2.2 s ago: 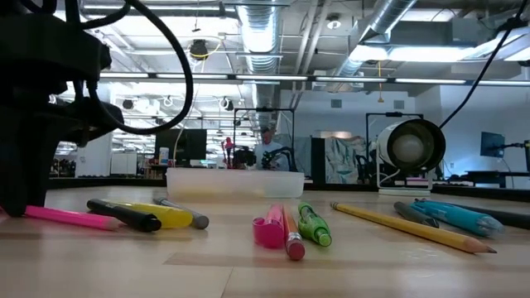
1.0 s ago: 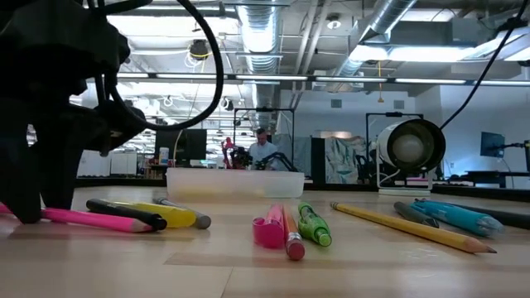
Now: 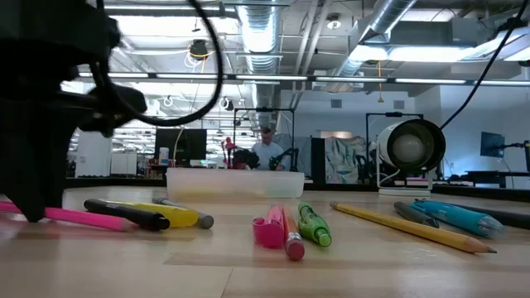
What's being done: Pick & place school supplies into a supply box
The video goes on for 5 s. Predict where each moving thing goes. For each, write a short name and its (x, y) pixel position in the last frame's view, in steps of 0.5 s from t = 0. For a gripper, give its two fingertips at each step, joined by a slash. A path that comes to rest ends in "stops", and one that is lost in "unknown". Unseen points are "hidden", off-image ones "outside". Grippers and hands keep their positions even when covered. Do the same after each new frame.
pink pencil: (56, 214) (82, 172) (170, 143) (224, 142) (235, 162) (240, 193) stops
robot's left gripper: (38, 222)/(37, 223) (81, 175)/(81, 175) (175, 139)/(175, 139) (237, 137)/(237, 137) (240, 148)/(240, 149) (239, 145)/(240, 151) (239, 117)/(235, 122) (146, 103)/(130, 112) (119, 139)/(111, 148) (119, 135)/(110, 144) (119, 133)/(110, 142)
robot's right gripper: outside outside outside outside outside outside outside/(485, 8) (480, 113)/(477, 120) (467, 148)/(472, 154) (486, 192)/(493, 194) (489, 224)/(497, 221)

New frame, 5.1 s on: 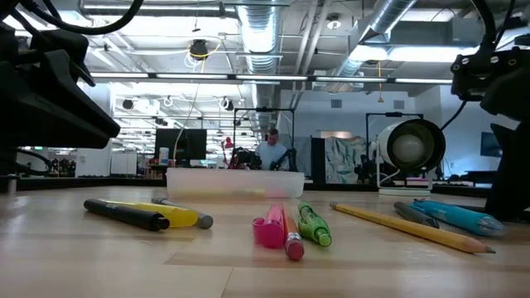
slim black pen: (495, 214) (497, 215) (500, 215) (500, 215) (500, 215) (500, 215) (502, 214) (506, 213) (509, 211) (509, 196) (508, 176)
robot's right gripper: (493, 225)/(500, 222) outside outside outside outside outside outside outside outside outside outside

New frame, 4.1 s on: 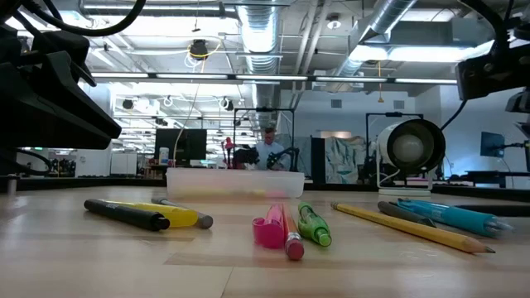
slim black pen: (510, 211) (509, 191) (507, 170) (438, 146) (324, 120) (258, 112) (243, 115) hidden hidden hidden hidden
robot's left gripper: (120, 133)/(111, 143) (120, 133)/(111, 142) (120, 133)/(111, 142) (120, 133)/(111, 142) (121, 132)/(112, 141) (121, 133)/(112, 142) (121, 133)/(112, 142) (119, 140)/(110, 150) (119, 140)/(110, 150) (118, 144)/(108, 153) (121, 174)/(102, 185)
robot's right gripper: outside outside outside (451, 130)/(451, 129) (321, 121)/(321, 120) (250, 110)/(250, 110) (244, 115)/(245, 114) (237, 159)/(238, 158) (237, 160)/(239, 157) (257, 134)/(257, 131) (357, 49)/(345, 52)

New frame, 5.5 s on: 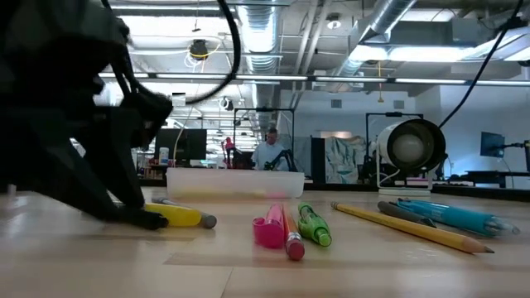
thick black pen: (125, 215) (115, 214) (105, 214) (94, 214) (86, 214) (83, 213) (83, 213) (83, 213) (91, 186) (139, 155) (198, 125)
robot's left gripper: (140, 210)/(120, 219) (118, 224)/(98, 231) (85, 211)/(62, 217) (93, 209)/(71, 215) (91, 215)/(71, 220) (85, 217)/(77, 219) (78, 218)/(72, 219) (79, 218)/(72, 219) (84, 196)/(76, 198) (117, 154)/(110, 156) (203, 110)/(202, 113)

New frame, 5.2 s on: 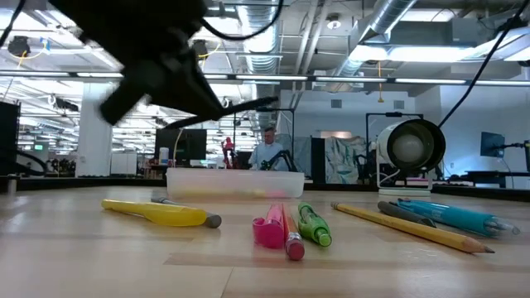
thick black pen: (221, 113) (227, 127) (233, 141) hidden hidden hidden hidden hidden hidden hidden hidden
dark gray pen: (407, 214) (407, 214) (407, 214) (407, 214) (407, 214) (407, 214) (407, 214) (407, 214) (401, 214) (393, 214) (388, 214)
yellow wooden pencil: (413, 228) (413, 228) (413, 228) (413, 228) (413, 228) (413, 228) (413, 228) (413, 228) (410, 228) (406, 228) (402, 228)
robot's left gripper: (221, 113)/(221, 115) (234, 135)/(234, 137) (234, 138)/(234, 140) (233, 136)/(235, 142) (234, 134)/(234, 141) (176, 106)/(173, 113) (131, 94)/(127, 101) (127, 110)/(124, 116) stops
robot's right gripper: outside outside outside outside outside (423, 62)/(419, 68) (410, 93)/(415, 99) (436, 195)/(442, 190) (430, 192)/(439, 187) (431, 204)/(441, 199) (435, 226)/(445, 220)

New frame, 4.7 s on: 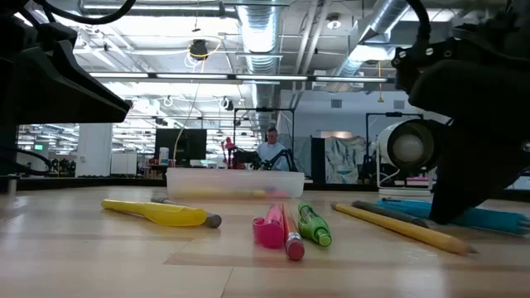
teal pen: (457, 215) (458, 214) (460, 214) (464, 212) (469, 211) (475, 211) (482, 212) (481, 212) (479, 211) (478, 209) (472, 198)
robot's left gripper: (128, 109)/(124, 115) (128, 109)/(125, 116) (131, 110)/(128, 117) (135, 119)/(133, 126) stops
robot's right gripper: (437, 226)/(448, 221) (427, 221)/(436, 215) (417, 223)/(427, 217) (430, 233)/(435, 230) (466, 234)/(469, 231) (505, 244)/(507, 241) (505, 245)/(506, 242) (494, 240)/(494, 236) (493, 242)/(491, 237) (482, 224)/(480, 219) (454, 208)/(453, 203)

